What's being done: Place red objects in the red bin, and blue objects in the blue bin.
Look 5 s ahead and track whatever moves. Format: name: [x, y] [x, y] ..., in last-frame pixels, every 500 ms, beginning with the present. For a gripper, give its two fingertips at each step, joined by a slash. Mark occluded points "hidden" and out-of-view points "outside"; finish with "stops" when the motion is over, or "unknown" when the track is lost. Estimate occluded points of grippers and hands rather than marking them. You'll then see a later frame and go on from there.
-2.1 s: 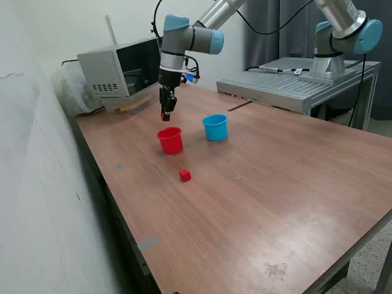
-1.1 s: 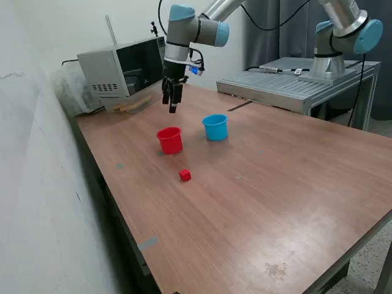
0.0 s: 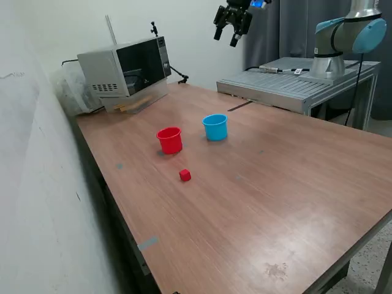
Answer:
gripper: [217, 40]/[232, 46] [232, 17]/[251, 21] [238, 34]/[263, 36] [240, 118]/[263, 127] [215, 150]/[233, 162] [186, 155]/[196, 168] [189, 162]/[200, 175] [192, 165]/[205, 178] [188, 164]/[201, 177] [185, 165]/[198, 178] [184, 167]/[196, 181]

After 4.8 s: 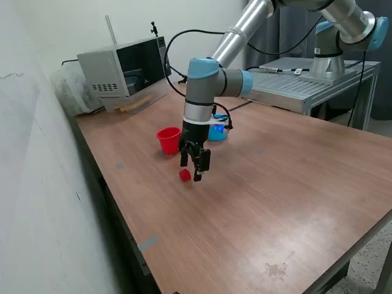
small red block: [185, 175] [185, 175] [185, 175] [184, 175] [177, 159] [168, 134] [163, 114] [165, 111] [167, 110] [167, 109] hidden
gripper: [185, 167]/[197, 180] [181, 167]/[194, 181] [185, 177]/[185, 177] [183, 176]/[183, 176] [176, 165]/[176, 165] [164, 128]/[164, 128] [161, 114]/[161, 114] [163, 111]/[163, 111] [165, 110]/[165, 110] [165, 110]/[165, 110] [162, 102]/[170, 110]

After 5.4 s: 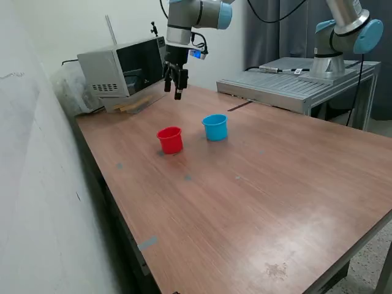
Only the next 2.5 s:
gripper: [168, 91]/[178, 98] [203, 45]/[217, 49] [244, 11]/[263, 11] [271, 3]/[293, 1] [284, 1]/outside [290, 0]/outside

